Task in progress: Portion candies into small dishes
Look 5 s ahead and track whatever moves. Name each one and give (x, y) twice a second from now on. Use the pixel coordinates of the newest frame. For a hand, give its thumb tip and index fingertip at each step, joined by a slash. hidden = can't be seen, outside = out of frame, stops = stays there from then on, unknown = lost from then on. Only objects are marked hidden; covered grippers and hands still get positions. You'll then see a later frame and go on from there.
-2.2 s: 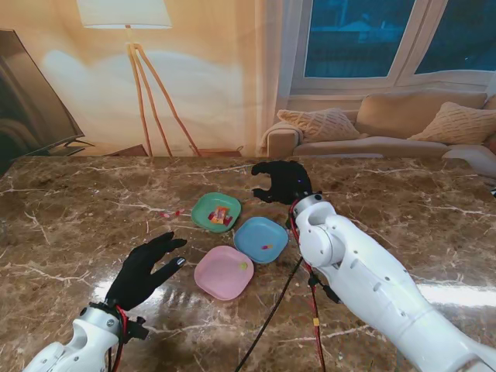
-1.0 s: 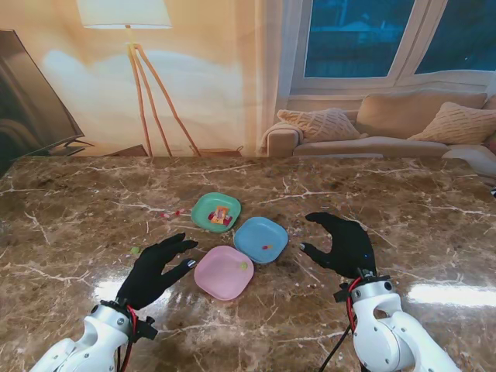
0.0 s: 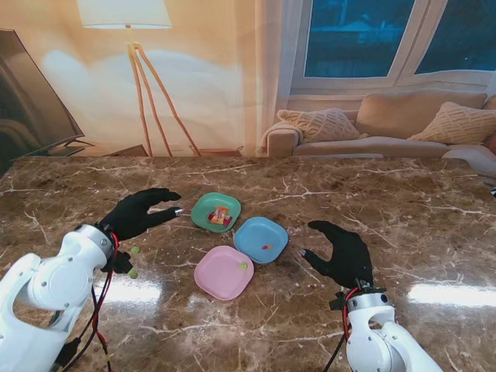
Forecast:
left robot hand: (181, 211)/(181, 197) (151, 219)/(157, 202) (130, 238)/(146, 226) (121, 252)/(139, 239) (121, 258)/(137, 243) (126, 257)/(139, 240) (129, 255)/(139, 239) (131, 255)/(141, 239) (131, 255)/(139, 243) (130, 256)/(138, 246) (130, 256)/(136, 247)

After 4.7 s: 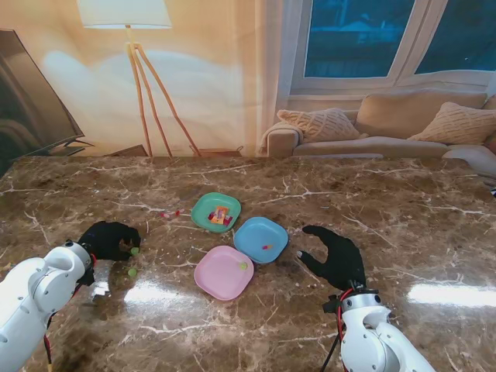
round green candy: (135, 251) (134, 252) (135, 251) (136, 250) (136, 250) (138, 250) (165, 238) (209, 234) (224, 247) (233, 265) (227, 276)
left robot hand: (130, 256)/(137, 246) (130, 256)/(136, 247) (132, 255)/(136, 246) (133, 254)/(137, 246) (134, 254)/(137, 246) (136, 255)/(138, 246) (163, 242)/(165, 233) (206, 238)/(208, 230) (220, 249)/(225, 242) (219, 252)/(228, 243) (176, 255)/(188, 242)

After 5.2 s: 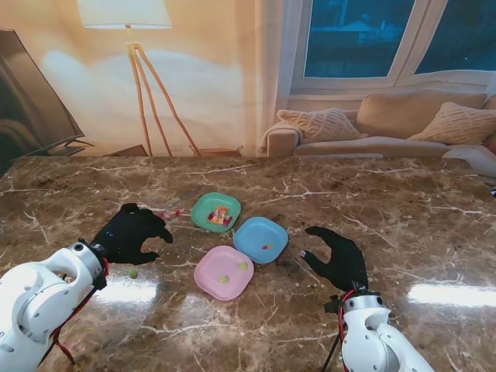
round green candy: (223, 279) (221, 283) (214, 283) stops
round green candy: (133, 273) (133, 273) (133, 273) (133, 273) (133, 273) (133, 273) (133, 272) (133, 270) (138, 268) (169, 260) (201, 253)
left robot hand: (158, 257)/(171, 242) (131, 277)/(145, 255) (124, 282)/(137, 258) (126, 282)/(138, 259) (129, 281)/(139, 263) (130, 279)/(137, 266) (131, 276)/(135, 267) (132, 275)/(136, 266) (137, 272)/(141, 264) (168, 265)/(172, 257) (198, 258)/(203, 249)

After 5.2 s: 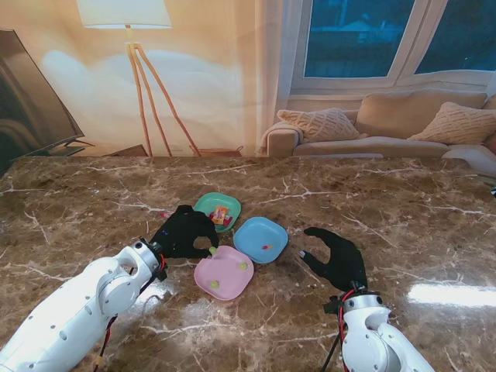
round green candy: (213, 250) (216, 256) (217, 260) (214, 263) stops
left robot hand: (210, 255)/(215, 246) (213, 258)/(220, 249) (212, 256)/(220, 246) (203, 242)/(210, 231) (180, 223)/(186, 215) (164, 220)/(173, 207) (159, 223)/(169, 209) (159, 221)/(169, 209) (161, 221)/(167, 212) stops

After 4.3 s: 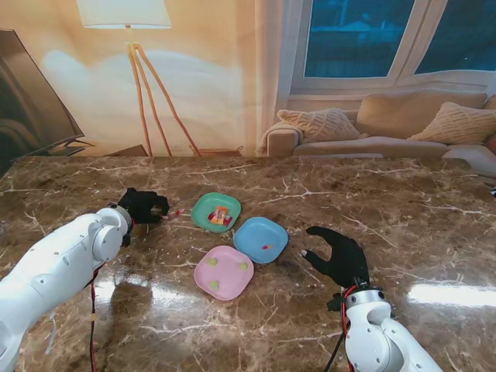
small pink and red candy: (164, 216) (164, 217) (164, 218) (164, 218) (164, 218) (163, 219) (161, 221) (158, 224) stops
left robot hand: (162, 220)/(165, 215) (162, 220)/(165, 215) (163, 219)/(166, 215) (163, 219)/(166, 215) (163, 219)/(166, 215) (162, 220)/(165, 216) (160, 222)/(162, 219) (157, 226)/(160, 223) (156, 227)/(159, 224) (155, 228)/(158, 224) (152, 230)/(159, 225)

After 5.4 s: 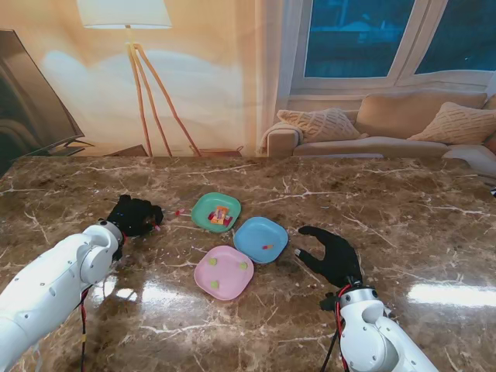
small pink and red candy: (156, 227) (156, 228) (157, 228) (157, 229) (156, 230) (156, 231) (163, 227) (196, 214) (232, 212) (253, 222) (251, 229)
left robot hand: (153, 228)/(158, 224) (154, 228)/(159, 225) (154, 229)/(160, 225) (154, 229)/(159, 226) (154, 231)/(158, 227) (153, 232)/(156, 228) (160, 228)/(163, 224) (192, 214)/(195, 210) (229, 213)/(232, 208) (252, 219)/(255, 216) (253, 217)/(258, 214)
right robot hand: (297, 252)/(298, 230) (297, 253)/(299, 231) (297, 253)/(299, 232) (296, 253)/(298, 231) (296, 253)/(297, 231) (296, 252)/(297, 230) (297, 252)/(298, 230) (300, 251)/(302, 230) (305, 251)/(307, 230) (309, 252)/(311, 230) (310, 251)/(312, 229)

